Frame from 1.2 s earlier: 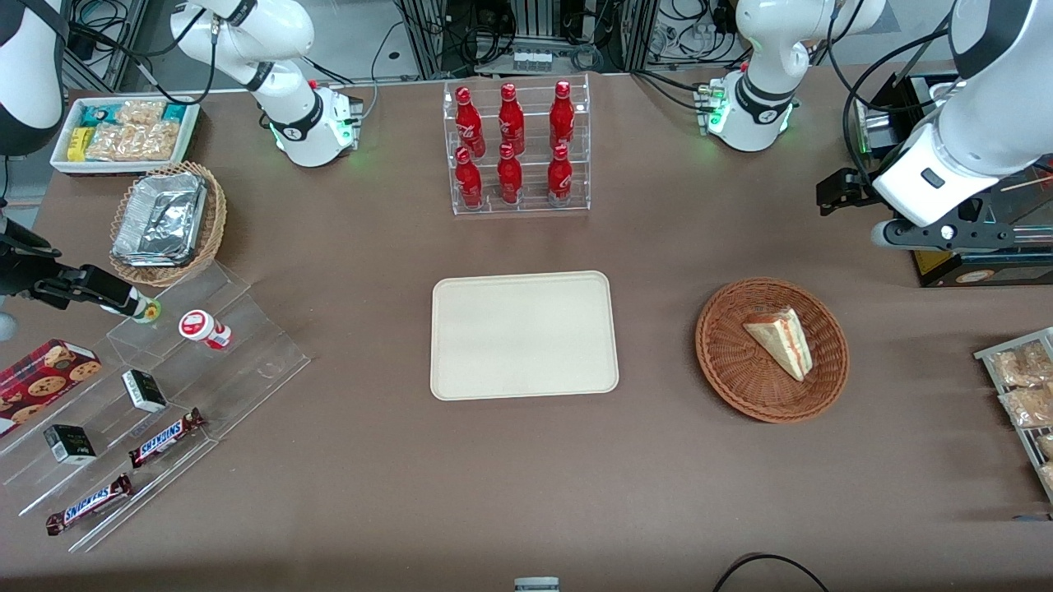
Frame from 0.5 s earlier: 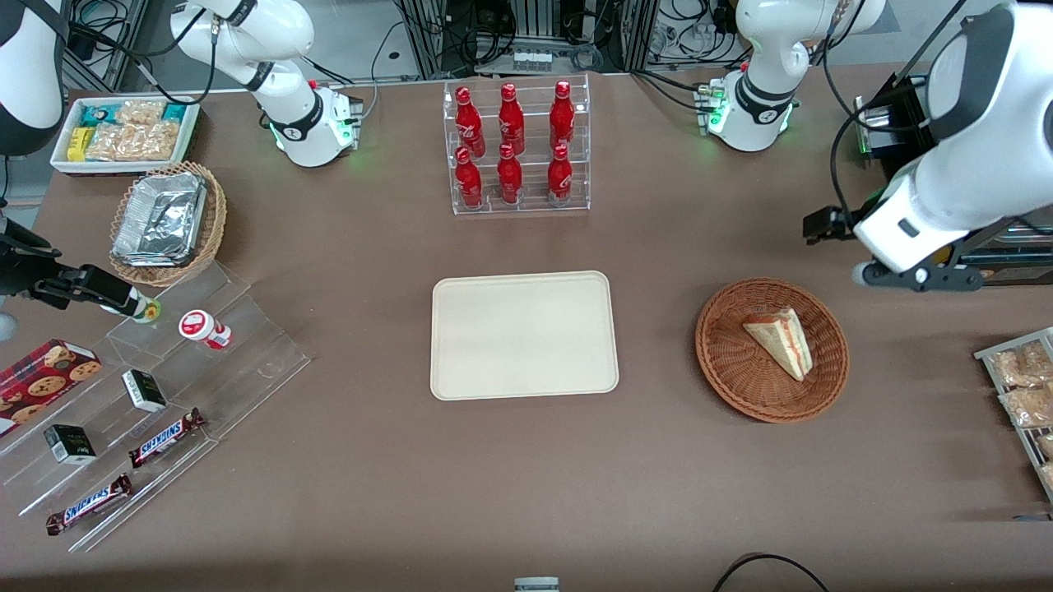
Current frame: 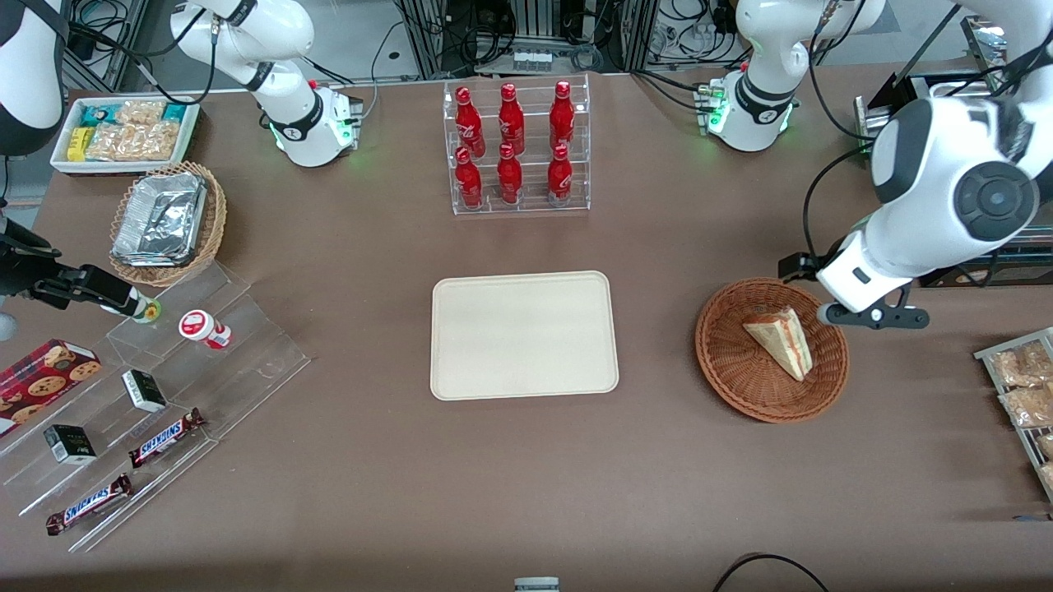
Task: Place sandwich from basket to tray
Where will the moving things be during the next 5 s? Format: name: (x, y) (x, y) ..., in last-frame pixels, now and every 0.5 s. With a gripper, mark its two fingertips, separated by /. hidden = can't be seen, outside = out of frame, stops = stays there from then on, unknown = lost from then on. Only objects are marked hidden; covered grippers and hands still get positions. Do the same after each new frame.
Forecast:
triangular sandwich: (782, 340) (782, 340) (782, 340) (782, 340) (782, 340) (782, 340) (784, 338) (775, 333) (716, 334) (618, 335) (554, 334)
gripper: (788, 278)/(845, 281) (784, 301)/(836, 302) (782, 322)/(825, 305) (779, 336)/(812, 307) (771, 337)/(803, 309) (765, 343)/(795, 315) (774, 333)/(786, 322) (785, 318)/(792, 314) (713, 315)/(720, 312) (614, 313)/(621, 312) (550, 313)/(557, 312)

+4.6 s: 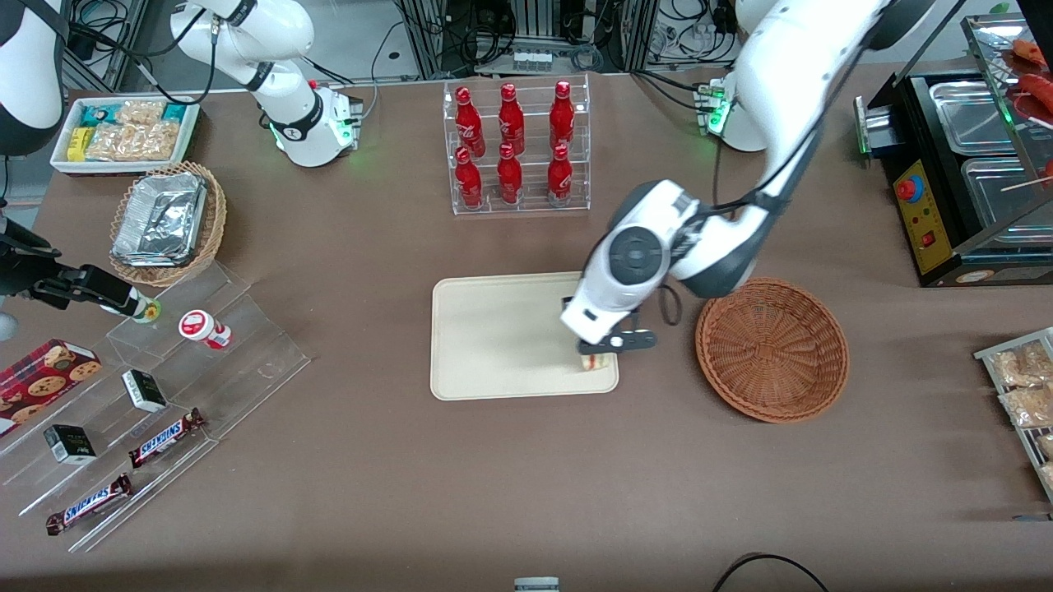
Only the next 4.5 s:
triangular sandwich: (591, 335) (541, 334) (525, 335) stops
gripper: (592, 313)/(599, 312) (537, 313)/(544, 312) (520, 317)/(527, 316) (516, 318)/(532, 315) (497, 321)/(541, 313) (511, 314)/(560, 306) (593, 325)/(647, 319) (669, 322)/(725, 320) (726, 308)/(784, 311) (816, 257)/(879, 263)

